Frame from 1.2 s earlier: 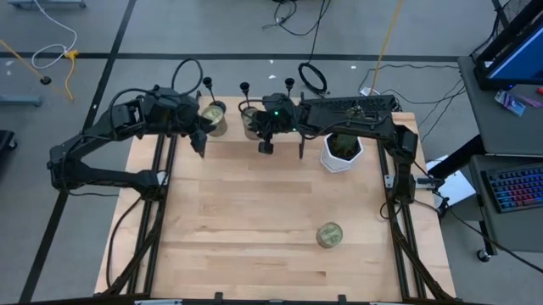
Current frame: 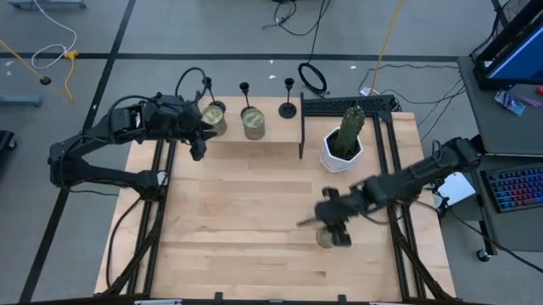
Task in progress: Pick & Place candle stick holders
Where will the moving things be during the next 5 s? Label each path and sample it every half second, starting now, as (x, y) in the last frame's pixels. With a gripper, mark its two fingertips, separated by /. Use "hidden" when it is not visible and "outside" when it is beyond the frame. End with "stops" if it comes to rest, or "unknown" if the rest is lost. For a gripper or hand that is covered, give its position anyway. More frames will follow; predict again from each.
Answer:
green glass candle holder: (329, 235) (329, 235) (327, 234) (302, 203) (287, 173) (289, 146) (290, 124) stops
robot's left gripper: (213, 127)/(216, 133) (212, 123)/(215, 129) (210, 121)/(214, 126) (211, 120)/(215, 126) (211, 120)/(215, 125) (211, 119)/(215, 125) (211, 119)/(215, 125) (211, 119)/(215, 125) (206, 120)/(210, 126) (196, 134)/(199, 140) (194, 139)/(197, 145)
robot's right gripper: (320, 228)/(319, 220) (330, 252)/(328, 244) (331, 245)/(330, 239) (315, 238)/(315, 238) (281, 174)/(281, 174) (281, 134)/(281, 134) (287, 129)/(287, 128) (286, 130)/(287, 125) (290, 137)/(291, 130) (309, 163)/(309, 156) (328, 172)/(328, 165)

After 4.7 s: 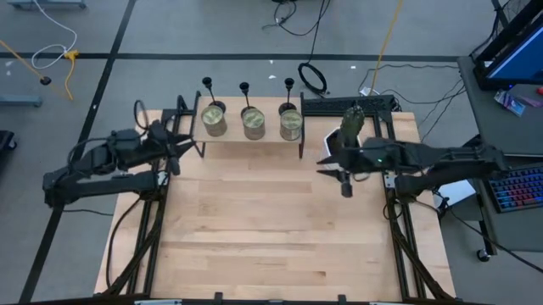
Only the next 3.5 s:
robot's left gripper: (193, 135)/(196, 141) (199, 143)/(201, 148) (208, 149)/(210, 155) stops
robot's right gripper: (317, 169)/(317, 163) (333, 172)/(333, 165) (338, 176)/(338, 170) stops

